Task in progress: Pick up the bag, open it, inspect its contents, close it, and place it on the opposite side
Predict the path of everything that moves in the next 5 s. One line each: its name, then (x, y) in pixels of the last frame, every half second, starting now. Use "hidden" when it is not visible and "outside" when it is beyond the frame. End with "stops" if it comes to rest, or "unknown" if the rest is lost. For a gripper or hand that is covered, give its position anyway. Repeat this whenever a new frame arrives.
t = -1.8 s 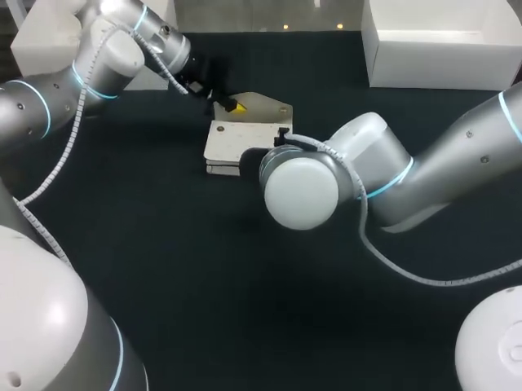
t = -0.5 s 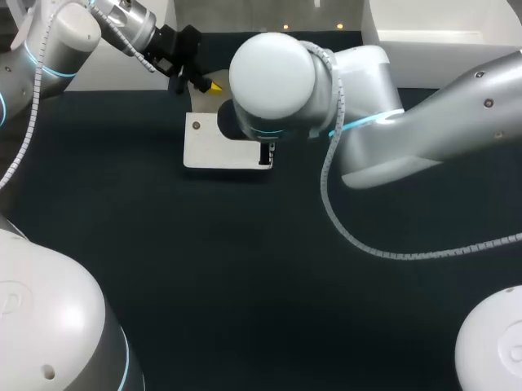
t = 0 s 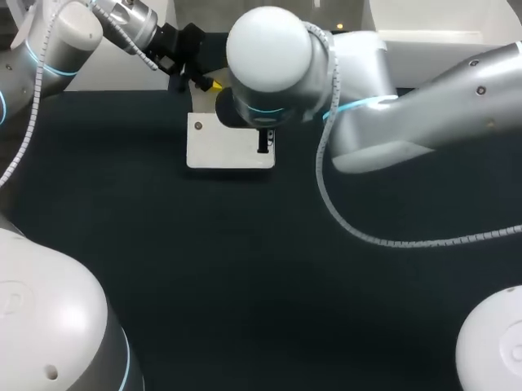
small white handbag: (232, 119) (237, 112) (239, 113) (242, 113) (243, 112) (244, 111) stops
robot's left gripper: (218, 84) (222, 76) (225, 75) (227, 75) (228, 73) (228, 72) (228, 73) (229, 76) stops
robot's right gripper: (263, 120) (264, 95) (265, 92) (263, 103) (265, 111) (267, 105) (266, 117) (268, 121) stops

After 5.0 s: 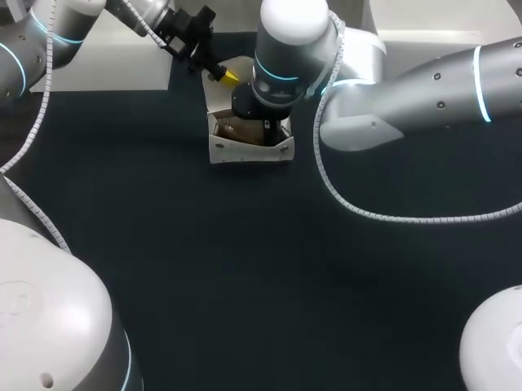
small white handbag: (248, 111) (248, 111) (247, 111) (252, 110) (256, 112) (257, 115) (256, 116) (256, 117) (257, 119) (256, 122) (255, 125)
robot's left gripper: (232, 76) (232, 76) (232, 74) (237, 73) (243, 75) (243, 83) (245, 83) (250, 86) (249, 90) (250, 94) (248, 96)
robot's right gripper: (268, 123) (268, 122) (267, 112) (272, 100) (276, 118) (273, 145) (274, 134) (271, 150) (277, 146) (279, 146) (280, 143)

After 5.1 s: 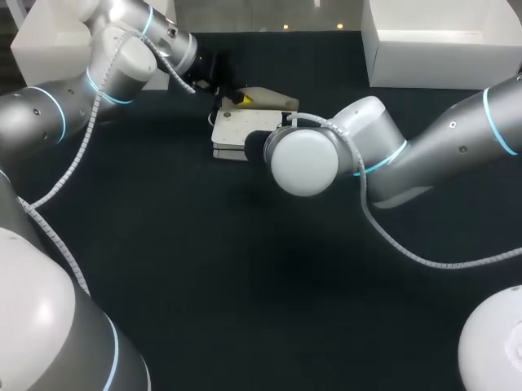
small white handbag: (255, 125) (255, 127) (255, 127) (255, 128) (254, 128) (254, 133) (254, 132) (254, 134) (254, 137) stops
robot's left gripper: (248, 97) (248, 98) (249, 99) (249, 100) (248, 100) (249, 105) (243, 100) (238, 98) (236, 107) (235, 119) (234, 125)

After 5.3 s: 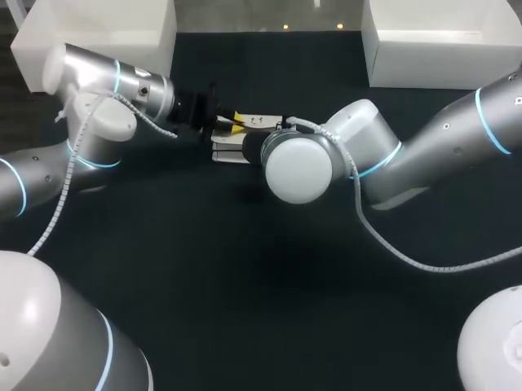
robot's left gripper: (239, 123) (239, 124) (233, 127) (243, 122) (239, 123) (244, 124) (239, 120) (226, 115) (215, 117) (210, 114) (212, 105)
robot's right gripper: (279, 142) (279, 142) (278, 142) (279, 142) (278, 142) (278, 142) (279, 141) (281, 135) (290, 113) (291, 107) (301, 101)

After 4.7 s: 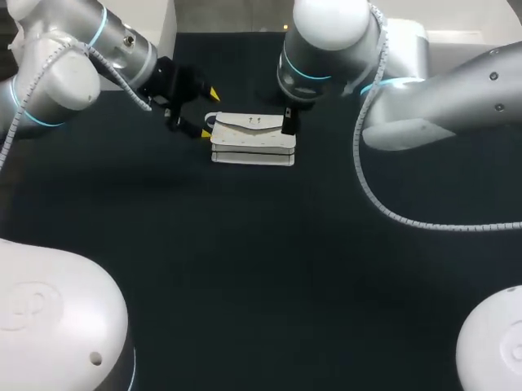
robot's left gripper: (210, 115) (208, 101) (202, 102) (200, 99) (198, 105) (201, 110) (204, 110) (209, 115) (212, 116) (214, 119) (216, 123)
robot's right gripper: (291, 107) (305, 94) (304, 102) (306, 103) (311, 106) (307, 109) (307, 114) (302, 119) (293, 118) (289, 119) (289, 122)

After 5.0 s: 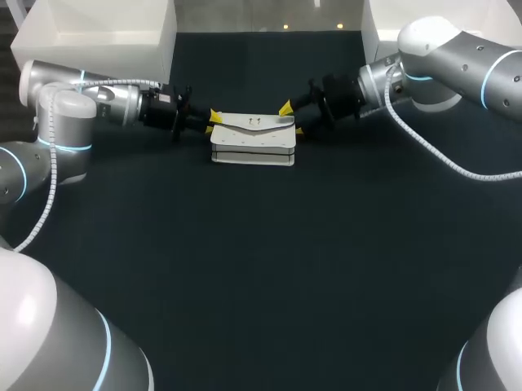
small white handbag: (253, 139) (252, 138) (252, 139) (253, 139) (253, 139) (253, 139) (244, 138) (229, 135) (214, 132) (180, 127) (163, 126)
robot's left gripper: (216, 123) (215, 123) (217, 125) (217, 123) (211, 129) (213, 132) (208, 129) (186, 124) (179, 122) (138, 114) (113, 112)
robot's right gripper: (289, 122) (290, 125) (290, 126) (291, 125) (304, 122) (311, 121) (322, 122) (337, 117) (341, 114) (372, 100) (392, 93)

